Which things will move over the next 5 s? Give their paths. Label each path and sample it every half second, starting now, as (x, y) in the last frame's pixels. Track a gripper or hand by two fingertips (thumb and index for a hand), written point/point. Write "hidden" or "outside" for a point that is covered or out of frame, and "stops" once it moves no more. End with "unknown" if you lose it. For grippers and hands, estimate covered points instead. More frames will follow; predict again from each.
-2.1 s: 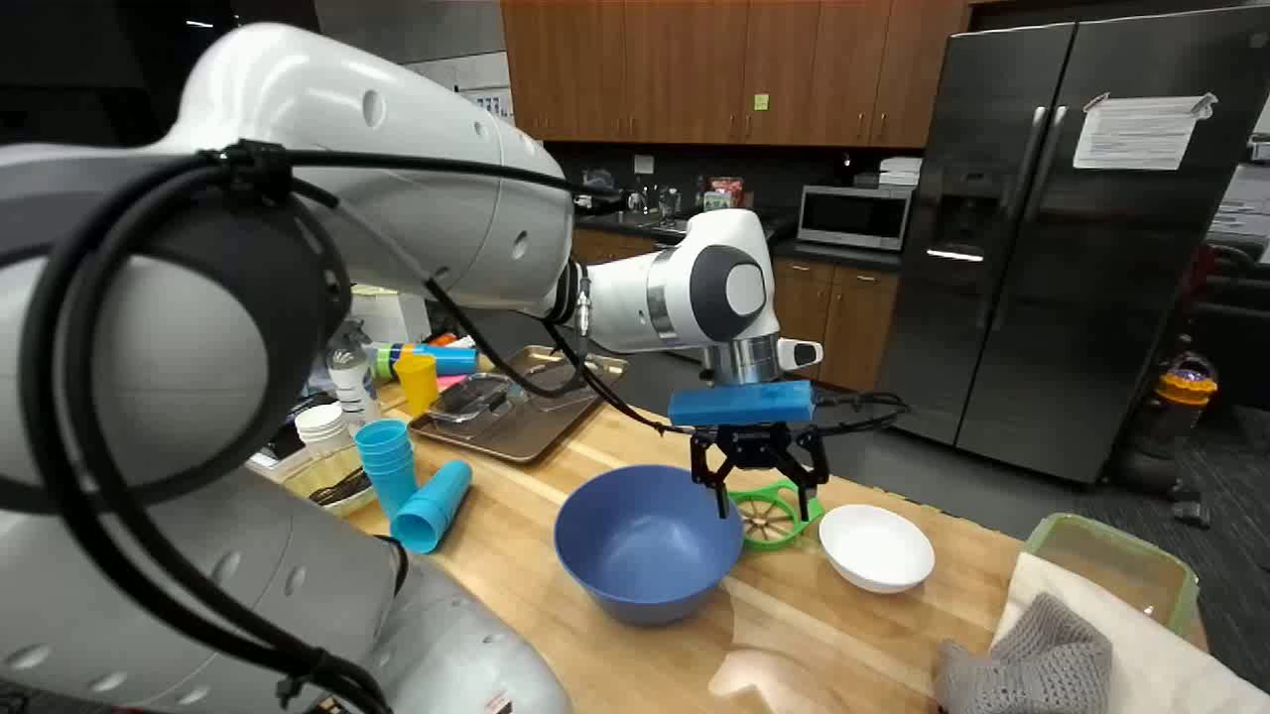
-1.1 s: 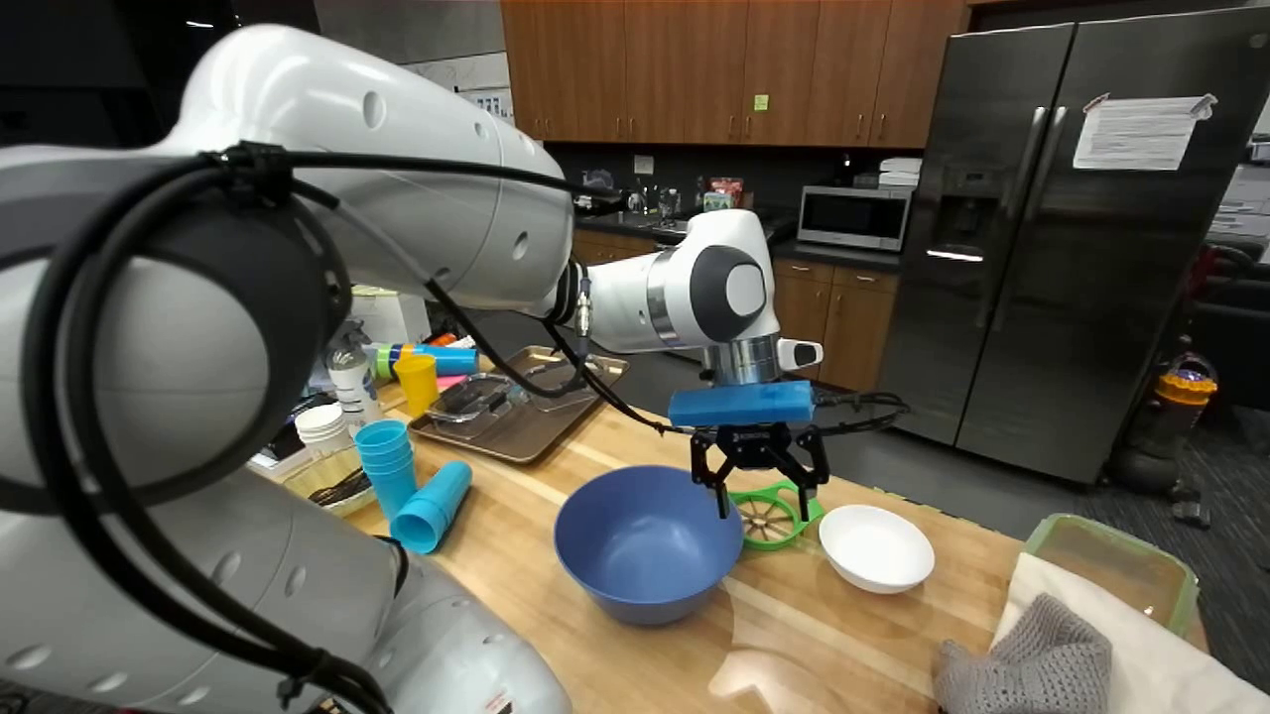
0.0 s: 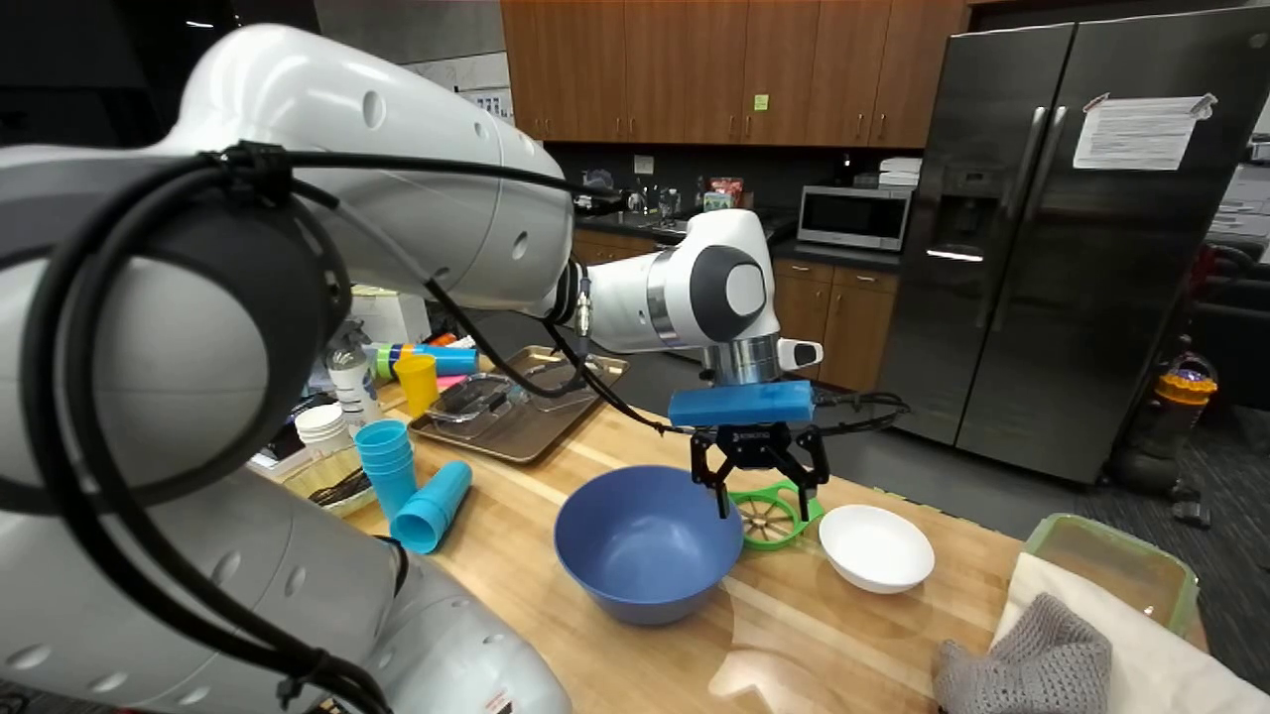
hand on the left: outside outside outside outside outside (716, 381)/(718, 393) (735, 377)/(737, 389) (771, 371)/(771, 383) (809, 370)/(809, 382) (867, 388)/(865, 402) (879, 395)/(876, 412)
hand on the right: outside outside outside (964, 258)/(956, 268) outside outside outside outside (913, 201)/(903, 211) (995, 206)/(983, 216) (1028, 214)/(1015, 225)
gripper: (805, 520)/(730, 518) (803, 519)/(729, 517) (813, 463)/(743, 473) (849, 377)/(781, 403) (828, 300)/(763, 331) (830, 288)/(765, 321) stops

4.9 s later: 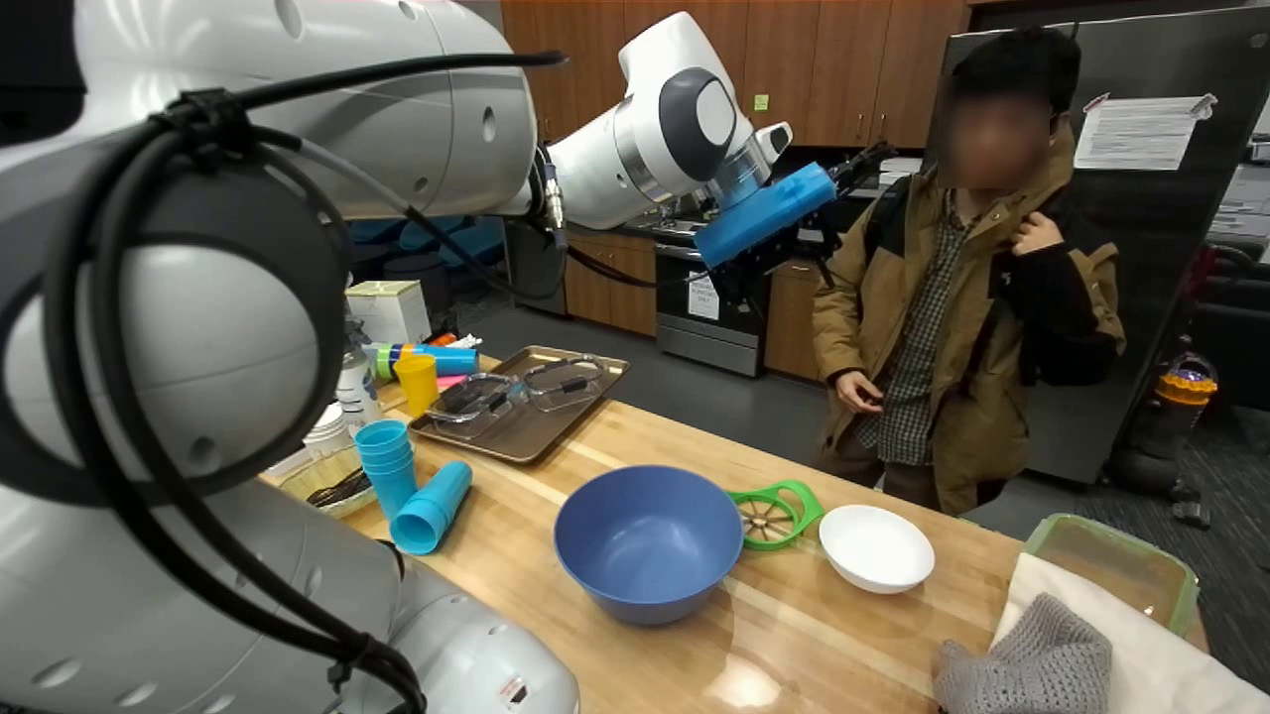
large blue bowl: (649, 543) (649, 543) (649, 543) (649, 543) (649, 543) (649, 543) (657, 540) (665, 537) (639, 484) (582, 387) (554, 358)
small white bowl: (875, 547) (875, 547) (875, 547) (875, 547) (875, 547) (875, 547) (851, 485) (826, 418) (747, 366) (621, 328) (557, 341)
green apple slicer: (766, 516) (766, 516) (766, 516) (766, 516) (766, 516) (766, 516) (724, 526) (680, 536) (632, 489) (581, 390) (551, 361)
clear plastic container: (562, 383) (562, 383) (562, 383) (560, 384) (542, 397) (523, 410) stops
hand on the left: (881, 395)/(879, 411) (858, 399)/(852, 421) (741, 399)/(736, 415) (609, 353)/(596, 363) (664, 412)/(641, 419) (719, 470)/(686, 476) (698, 476)/(660, 485) (671, 477)/(629, 491) (633, 433)/(596, 447) (585, 349)/(561, 359) (565, 323)/(544, 331)
hand on the right: (1032, 214)/(1018, 224) (998, 215)/(984, 229) (863, 220)/(847, 236) outside outside (897, 530)/(933, 553) (877, 477)/(892, 502) (855, 421)/(848, 448) (776, 372)/(758, 397) (645, 330)/(627, 349) (570, 332)/(561, 352)

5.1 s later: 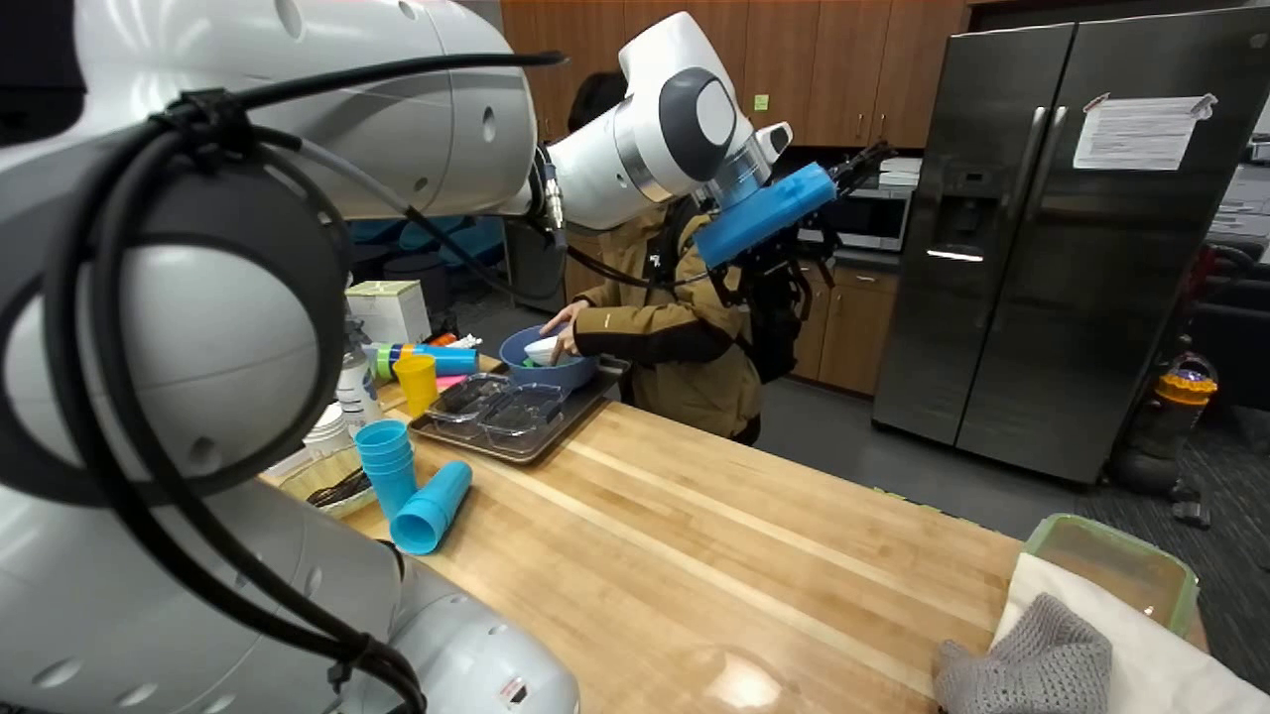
large blue bowl: (550, 359) (552, 357) (553, 355) (570, 334) (600, 290) (607, 277) (604, 277) hidden hidden hidden hidden
small white bowl: (548, 351) (551, 358) (553, 355) (570, 335) (599, 289) (605, 279) (602, 278) hidden hidden hidden hidden
metal baking tray: (522, 403) (522, 403) (525, 401) (549, 379) (575, 326) (588, 312) (586, 309) hidden hidden hidden hidden
clear plastic container: (522, 411) (522, 411) (527, 408) (564, 380) (585, 323) (600, 308) (595, 304) hidden hidden hidden hidden
clear plastic container: (468, 401) (468, 401) (473, 400) (511, 380) (544, 322) (563, 308) (563, 304) hidden hidden hidden hidden
hand on the left: (563, 323)/(542, 331) (573, 320)/(553, 326) (609, 336)/(601, 344) (617, 327)/(611, 337) outside outside outside outside outside outside outside
hand on the right: (558, 339)/(552, 359) (545, 365)/(537, 381) (520, 443)/(510, 458) (551, 420)/(551, 433) (568, 352)/(569, 362) (593, 329)/(593, 339) (594, 325)/(596, 334) outside outside outside outside
gripper: (830, 288)/(766, 321) (830, 288)/(766, 321) (830, 288)/(766, 321) (830, 288)/(766, 321) (830, 288)/(766, 321) (826, 287)/(763, 321) (775, 280)/(720, 314) (670, 313)/(625, 340) (633, 361)/(592, 385) (635, 374)/(593, 397) (635, 373)/(593, 396)

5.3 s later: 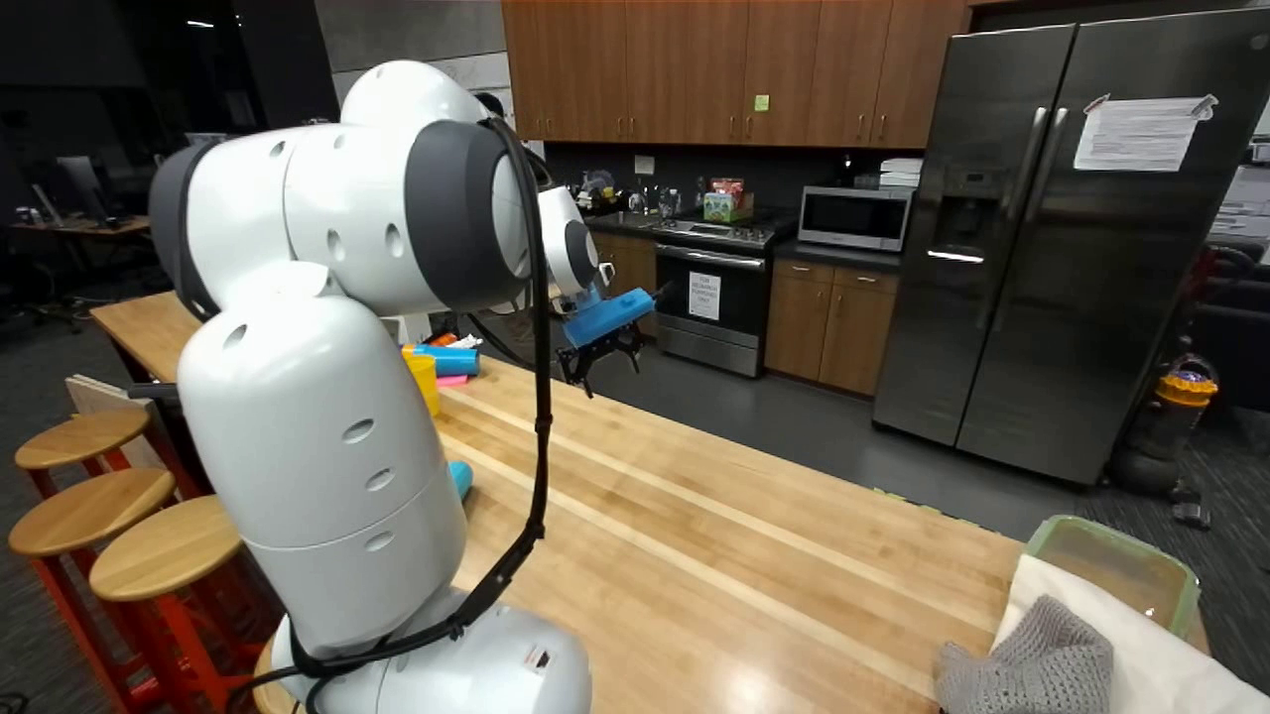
gripper: (635, 373)/(593, 396) (635, 373)/(593, 396) (635, 373)/(593, 396) (635, 373)/(593, 396) (635, 373)/(593, 396) (633, 374)/(592, 397) (611, 379)/(571, 403) (575, 375)/(538, 402) (549, 366)/(512, 395) (536, 360)/(499, 388) (527, 362)/(491, 391)

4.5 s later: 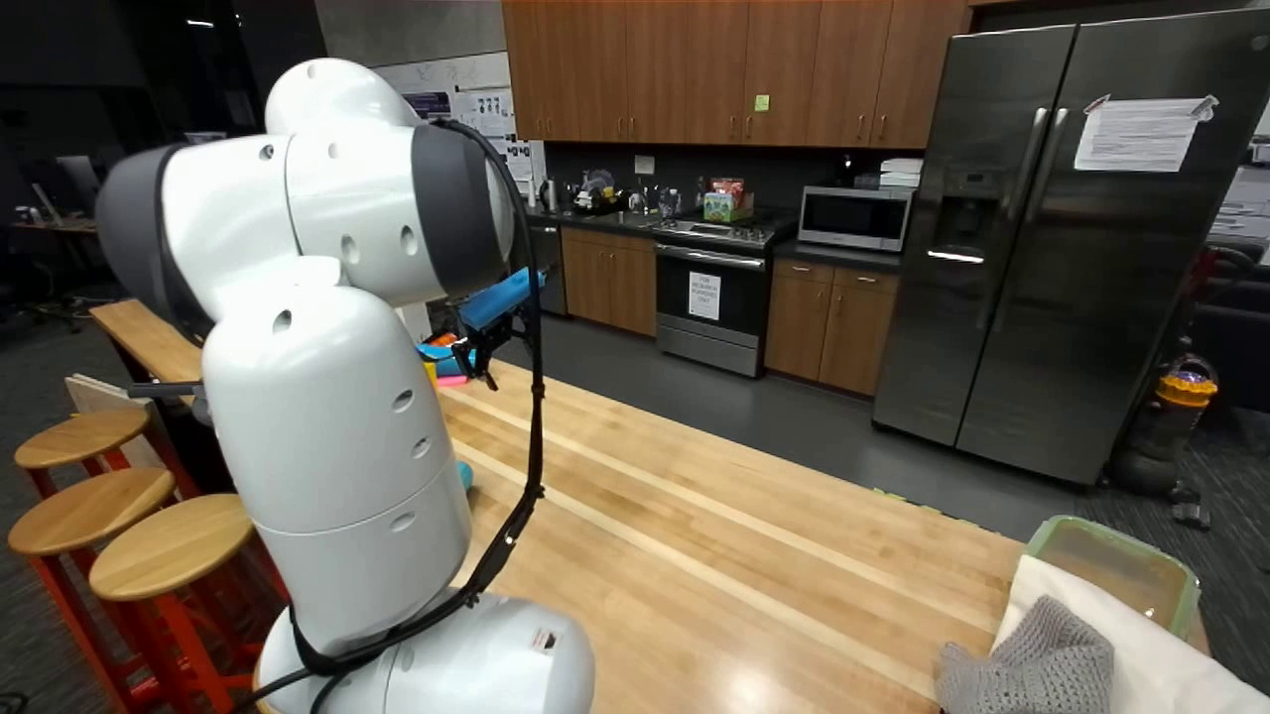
gripper: (534, 360)/(498, 388) (527, 362)/(492, 391) (528, 362)/(492, 391) (528, 362)/(492, 391) (528, 362)/(492, 391) (528, 362)/(492, 391) (495, 360)/(460, 389) (451, 357)/(412, 384) (452, 396)/(407, 416) (451, 414)/(405, 431) (446, 395)/(400, 413)

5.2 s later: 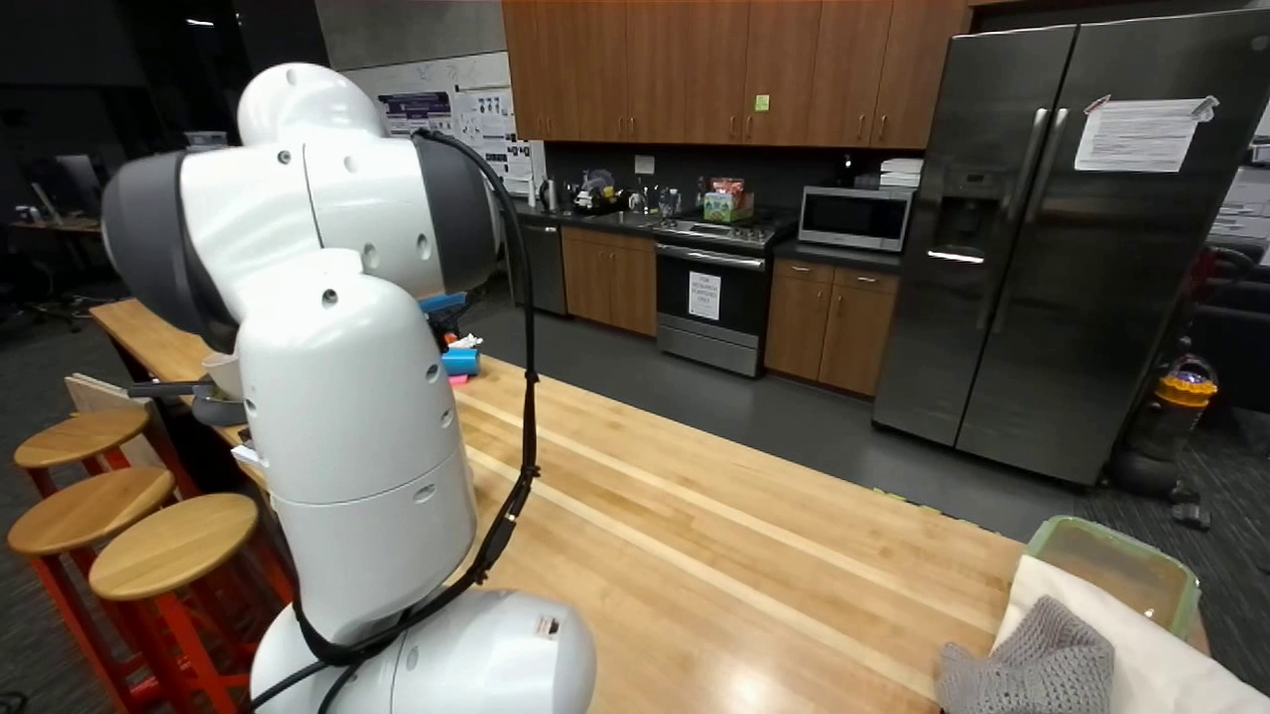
stack of light blue cups: hidden hidden hidden hidden hidden (474, 512) (497, 515) (500, 516) (500, 516) (479, 513) (458, 512)
gripper: (437, 381)/(390, 400) (412, 383)/(361, 403) (413, 405)/(358, 423) (449, 396)/(400, 419) (458, 403)/(411, 424) stops

